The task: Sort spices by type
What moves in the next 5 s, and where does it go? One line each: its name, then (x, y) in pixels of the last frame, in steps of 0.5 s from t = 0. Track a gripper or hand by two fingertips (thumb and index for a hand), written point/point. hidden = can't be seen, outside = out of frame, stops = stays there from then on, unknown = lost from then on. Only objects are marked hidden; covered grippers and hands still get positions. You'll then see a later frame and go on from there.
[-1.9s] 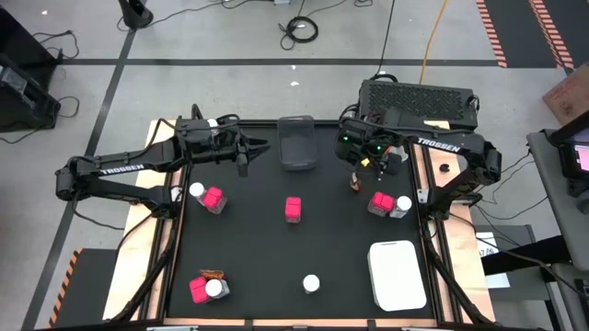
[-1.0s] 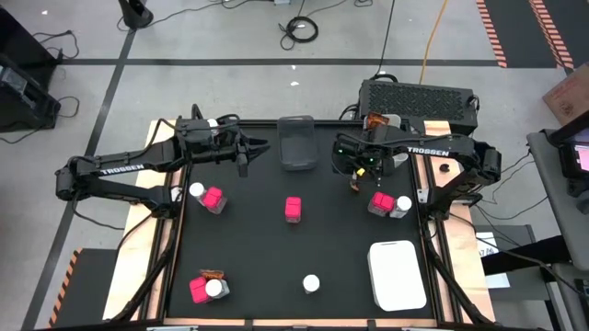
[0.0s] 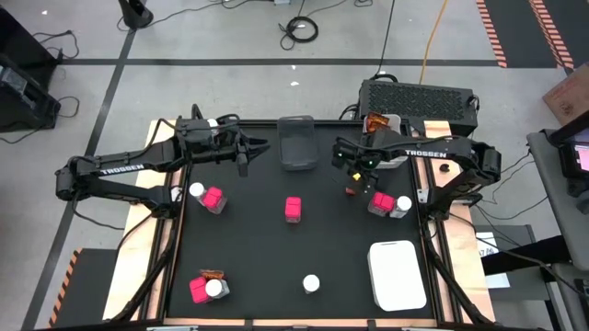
orange spice packet: (353, 188) (359, 167) (376, 148) (380, 147) (380, 149) (380, 151) (380, 151) (381, 151) (383, 151) hidden hidden
left gripper: (271, 146)/(269, 142) (269, 145)/(267, 140) (268, 146)/(265, 141) (267, 146)/(263, 141) (267, 147)/(264, 141) (267, 147)/(264, 142) (267, 147)/(264, 142) (265, 150)/(263, 145) (255, 165)/(254, 159) (235, 190)/(239, 181) (217, 218)/(226, 208)
right gripper: (352, 187)/(356, 188) (358, 164)/(362, 166) (373, 145)/(377, 146) (375, 143)/(380, 144) (375, 146)/(380, 146) (375, 148)/(379, 149) (374, 149)/(379, 149) (374, 147)/(379, 144) (367, 144)/(368, 134) (335, 165)/(332, 154) (308, 182)/(303, 170)

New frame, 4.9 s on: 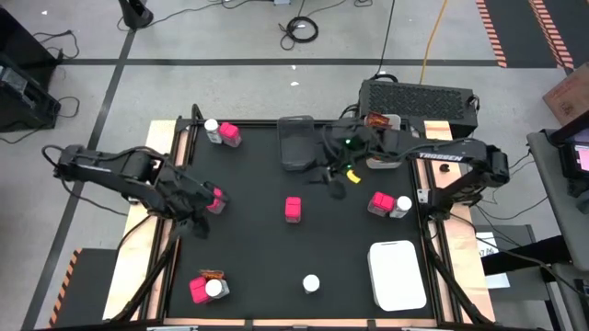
orange spice packet: (212, 275) (212, 275) (212, 275) (216, 262) (221, 247) (269, 196) (309, 178) (309, 184) stops
left gripper: (219, 210)/(227, 199) (207, 253)/(219, 245) (210, 274)/(216, 267) (215, 264)/(219, 258) (218, 249)/(224, 243) (265, 195)/(270, 190) (306, 177)/(310, 174) (306, 183)/(311, 179) (281, 164)/(289, 158) (257, 145)/(267, 137) (254, 146)/(252, 134)
right gripper: (309, 181)/(304, 169) (303, 184)/(298, 172) (302, 185)/(297, 173) (304, 184)/(300, 172) (308, 182)/(303, 170) (326, 172)/(326, 160) (339, 171)/(337, 159) (332, 172)/(329, 160) (324, 172)/(322, 160) (316, 171)/(314, 161) (310, 175)/(308, 164)

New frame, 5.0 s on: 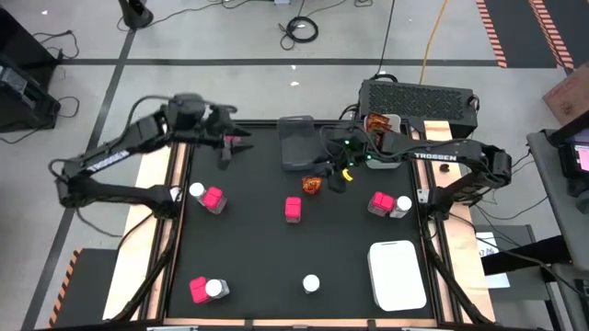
orange spice packet: (312, 185) (311, 185) (311, 184) (333, 156) (369, 112) (385, 98) (381, 119) (379, 126) (379, 126) (380, 125) hidden
left gripper: (254, 146)/(252, 134) (256, 160)/(255, 149) stops
right gripper: (310, 175)/(308, 164) (309, 183)/(307, 173) (310, 183)/(308, 177) (332, 157)/(330, 153) (368, 116)/(367, 111) (382, 101)/(382, 97) (378, 120)/(378, 115) (377, 127)/(377, 122) (377, 128)/(377, 120) (372, 115)/(371, 104) (350, 125)/(350, 113)

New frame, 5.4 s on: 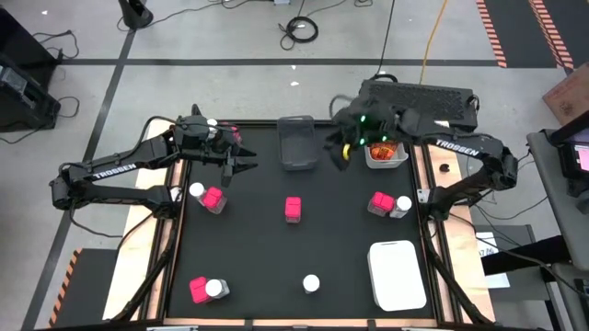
pink-capped spice jar: (380, 204) (380, 204) (380, 204) (380, 204) (379, 204) (378, 203) (376, 202) (357, 184) (320, 152) (302, 151) (296, 154)
right gripper: (325, 149)/(327, 138) (308, 201)/(310, 189) (338, 217)/(352, 211) (361, 216)/(375, 204) (367, 214)/(383, 202) (367, 212)/(382, 201) (366, 210)/(381, 201) (348, 190)/(363, 184) (312, 154)/(328, 155) (294, 154)/(311, 153) (287, 157)/(306, 156)

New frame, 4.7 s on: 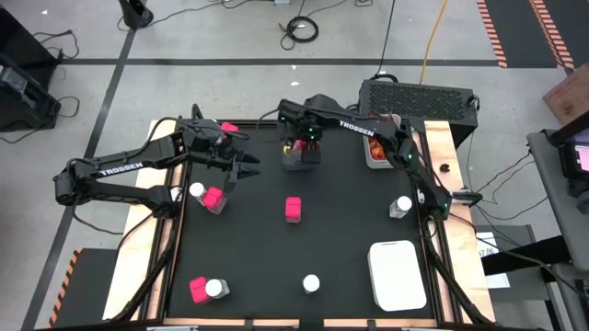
left gripper: (260, 172)/(260, 161) (260, 172)/(260, 161) (260, 173)/(260, 161) (259, 174)/(259, 162) (258, 175)/(258, 163) (247, 173)/(246, 162) (242, 171)/(241, 160) stops
right gripper: (287, 154)/(305, 154) (286, 159)/(307, 157) (286, 163)/(308, 162) (287, 167)/(308, 167) (287, 171)/(308, 172) (282, 198)/(304, 201) (281, 209)/(304, 211) (282, 210)/(303, 212) (283, 212)/(302, 213) (284, 212)/(302, 213) (282, 202)/(299, 205)

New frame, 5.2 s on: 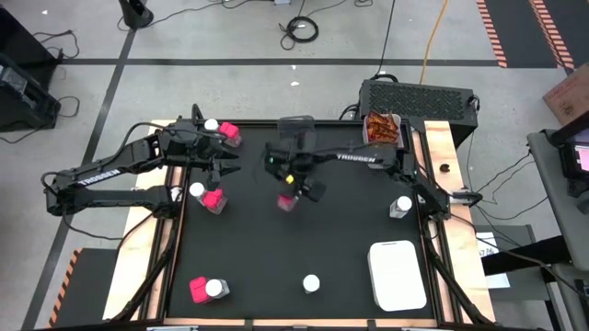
pink-capped spice jar: hidden (306, 155) (306, 155) (306, 155) (306, 159) (313, 167) stops
pink-capped spice jar: (288, 199) (289, 137) (294, 129) (298, 131) (298, 140) (301, 145) (304, 143) (306, 141) (308, 141) hidden hidden
grey translucent container: (297, 143) (297, 143) (297, 143) (297, 143) (298, 146) (305, 155) (308, 160) (308, 154) stops
right gripper: (281, 195)/(297, 200) (282, 134)/(298, 138) (286, 126)/(303, 130) (289, 131)/(307, 133) (289, 141)/(307, 142) (292, 148)/(310, 146) (294, 146)/(312, 143) (295, 143)/(314, 141) (294, 143)/(318, 142) (291, 150)/(314, 148) (288, 156)/(309, 155)
human hand: outside outside (320, 329)/(330, 310) (322, 329)/(333, 315) (321, 329)/(331, 320) (321, 329)/(333, 321) (323, 329)/(336, 321) (325, 329)/(337, 314) (326, 329)/(340, 310) outside outside

